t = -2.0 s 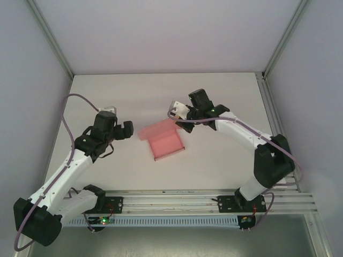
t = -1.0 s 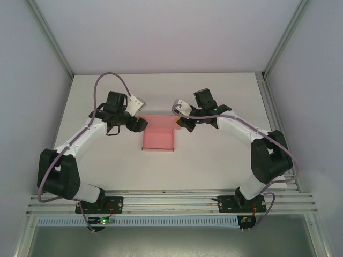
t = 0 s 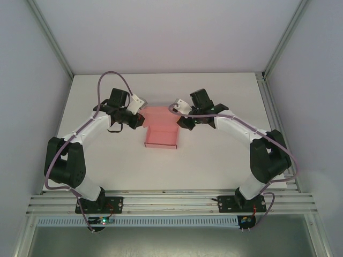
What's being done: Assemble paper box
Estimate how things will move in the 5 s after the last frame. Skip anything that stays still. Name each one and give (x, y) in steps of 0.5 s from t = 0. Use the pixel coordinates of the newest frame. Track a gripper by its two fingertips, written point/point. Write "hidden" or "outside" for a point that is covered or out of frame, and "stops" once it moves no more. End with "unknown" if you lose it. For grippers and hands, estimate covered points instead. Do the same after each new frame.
pink paper box: (161, 127) (160, 123) (159, 120) (157, 126) (156, 132) (156, 136) (156, 137) (155, 136) (155, 135) (154, 139) (159, 140)
robot's left gripper: (144, 120)/(145, 120) (144, 116)/(145, 116) (147, 114)/(147, 113) (148, 119)/(148, 119) (146, 125)/(146, 125) (126, 131)/(143, 130) (119, 124)/(136, 116) (132, 132)/(147, 123) (136, 137)/(148, 130) (140, 139)/(147, 135) (144, 137)/(148, 136)
robot's right gripper: (178, 120)/(179, 118) (175, 113)/(175, 113) (172, 112)/(172, 112) (173, 119)/(174, 119) (172, 124)/(173, 124) (172, 127)/(172, 127) (171, 127)/(171, 127) (170, 128)/(171, 128) (160, 142)/(173, 133) (171, 141)/(187, 132) (175, 137)/(190, 133)

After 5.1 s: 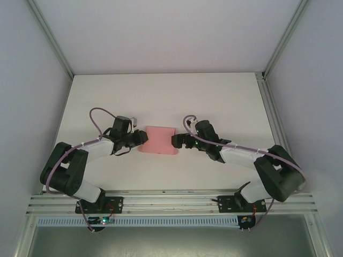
pink paper box: (160, 140) (161, 141) (161, 140) (161, 138) (167, 131) (169, 132) (171, 133) (172, 133) (170, 137) (163, 141) (163, 143)
robot's left gripper: (145, 138)/(148, 137) (146, 140)/(148, 139) (145, 141)/(146, 140) (143, 138)/(148, 136) (153, 122)/(166, 137) (158, 130)/(167, 149) (158, 127)/(167, 145) (162, 131)/(167, 140) (162, 138)/(165, 146) (154, 141)/(157, 148) (157, 143)/(159, 150)
robot's right gripper: (172, 137)/(186, 135) (169, 136)/(181, 138) (167, 136)/(178, 138) (164, 132)/(168, 134) (171, 125)/(175, 130) (173, 125)/(176, 131) (174, 125)/(176, 132) (175, 124)/(178, 134) (181, 123)/(189, 135) (198, 115)/(214, 111) (179, 130)/(185, 124)

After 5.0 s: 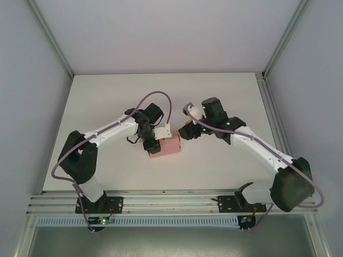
pink paper box: (163, 143) (163, 143) (162, 142) (161, 142) (162, 142) (160, 143) (157, 139) (154, 136) stops
robot's left gripper: (157, 143)/(159, 150) (157, 143)/(159, 150) (155, 142)/(158, 148) (155, 141)/(157, 148) (156, 140)/(159, 148) (159, 130)/(166, 146) (139, 130)/(155, 142) (147, 135)/(160, 148) (151, 140)/(163, 152) (143, 124)/(161, 133) (129, 143)/(144, 137)
robot's right gripper: (179, 130)/(186, 124) (179, 132)/(180, 132) (175, 130)/(175, 130) (175, 131)/(176, 131) (175, 132)/(175, 132) (174, 133)/(174, 133) (173, 133)/(173, 133) (171, 138)/(171, 138) (174, 137)/(187, 134) (169, 127)/(181, 125) (166, 135)/(175, 133)

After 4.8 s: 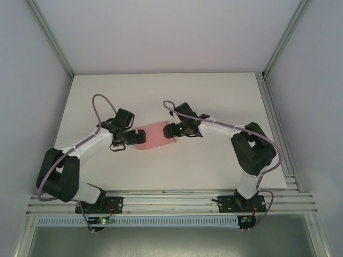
pink paper box: (155, 135) (154, 137) (159, 136) (161, 135) (164, 134) (167, 134) (168, 134) (168, 134) (167, 138) (165, 143) (165, 145)
robot's left gripper: (126, 140)/(144, 138) (136, 138)/(144, 132) (146, 133)/(147, 132) (147, 133)/(148, 132) (143, 129)/(152, 125) (155, 127)/(167, 144) (159, 129)/(166, 144) (161, 131)/(165, 139) (162, 131)/(164, 139) (163, 140)/(163, 148) (163, 141)/(164, 150)
robot's right gripper: (166, 132)/(176, 129) (166, 135)/(174, 133) (172, 133)/(182, 134) (168, 129)/(174, 132) (168, 128)/(172, 131) (172, 128)/(175, 135) (173, 127)/(175, 135) (174, 125)/(176, 136) (196, 120)/(206, 134) (207, 126)/(223, 128) (184, 139)/(191, 136)

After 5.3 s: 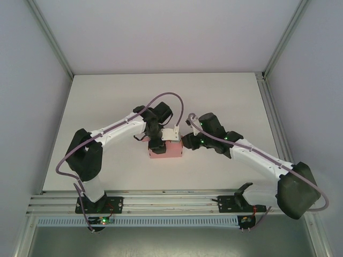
robot's right gripper: (182, 139)/(186, 137) (180, 139)/(180, 139) (180, 140)/(180, 140) (182, 139)/(183, 139) (178, 138)/(178, 138) (178, 139)/(178, 139) (179, 137)/(179, 137) (181, 140)/(181, 140) (184, 147)/(189, 145) (181, 143)/(187, 141) (184, 141)/(184, 141)

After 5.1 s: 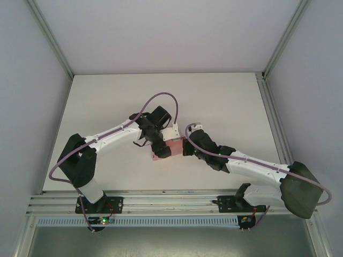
pink paper box: (167, 147) (166, 146) (164, 145) (163, 143) (163, 141) (162, 141) (163, 141) (163, 142) stops
robot's left gripper: (166, 140)/(170, 153) (162, 127)/(171, 145) (139, 133)/(149, 141) (148, 136)/(148, 136) (150, 133)/(150, 133) (150, 133)/(150, 133) (150, 133)/(150, 133) (150, 136)/(150, 136) (151, 141)/(151, 141) (151, 141)/(151, 141) (145, 149)/(157, 148)
robot's right gripper: (184, 141)/(184, 141) (183, 139)/(183, 139) (181, 138)/(181, 138) (180, 138)/(180, 138) (181, 138)/(181, 138) (181, 137)/(181, 137) (180, 135)/(181, 135) (180, 135)/(180, 135) (181, 137)/(181, 137) stops

